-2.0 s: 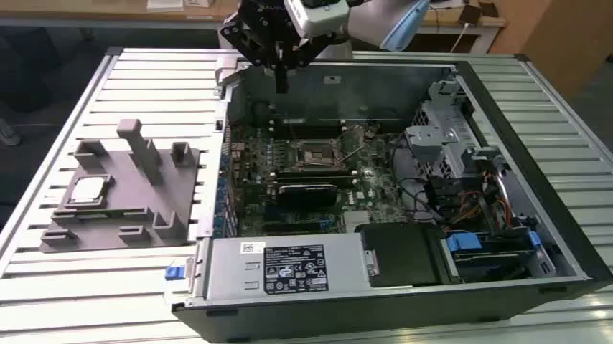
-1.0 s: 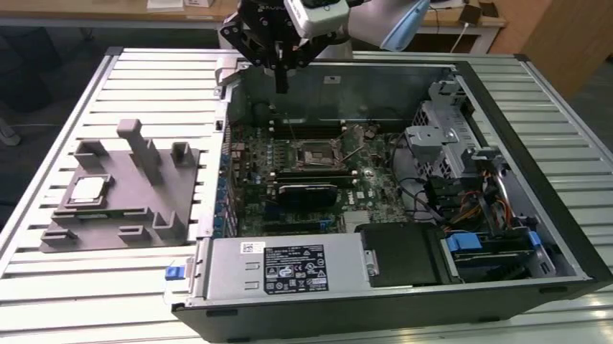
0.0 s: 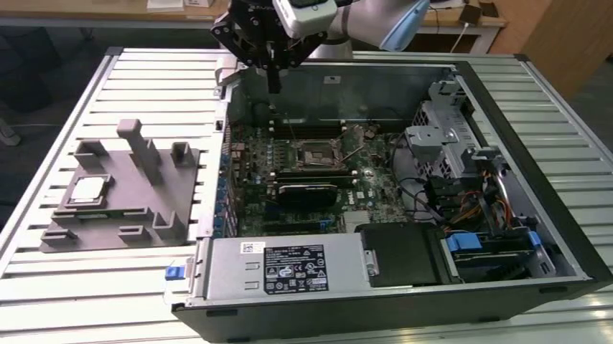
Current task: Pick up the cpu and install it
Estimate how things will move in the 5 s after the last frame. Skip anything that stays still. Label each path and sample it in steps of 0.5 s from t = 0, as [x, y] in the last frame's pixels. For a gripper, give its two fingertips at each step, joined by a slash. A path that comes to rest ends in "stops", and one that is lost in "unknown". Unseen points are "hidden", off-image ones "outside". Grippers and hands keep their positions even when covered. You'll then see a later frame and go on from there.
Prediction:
gripper: [278, 97]/[277, 97] [273, 97]/[272, 97] [265, 97]/[265, 97] [260, 97]/[259, 97] [253, 98]/[253, 98] [248, 98]/[247, 98] [241, 98]/[241, 98] [233, 98]/[233, 98] [224, 98]/[223, 98] [214, 99]/[213, 99] [204, 101]/[204, 101]

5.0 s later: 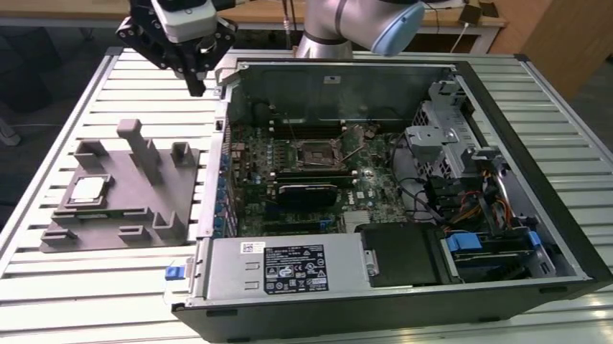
gripper: [204, 101]/[204, 101] [196, 102]/[195, 102] [186, 105]/[186, 105] [176, 107]/[175, 107] [165, 109]/[165, 109] [156, 111]/[156, 111] [147, 113]/[147, 113] [137, 115]/[137, 115] [121, 120]/[120, 120] [116, 123]/[115, 123] [110, 125]/[109, 125]

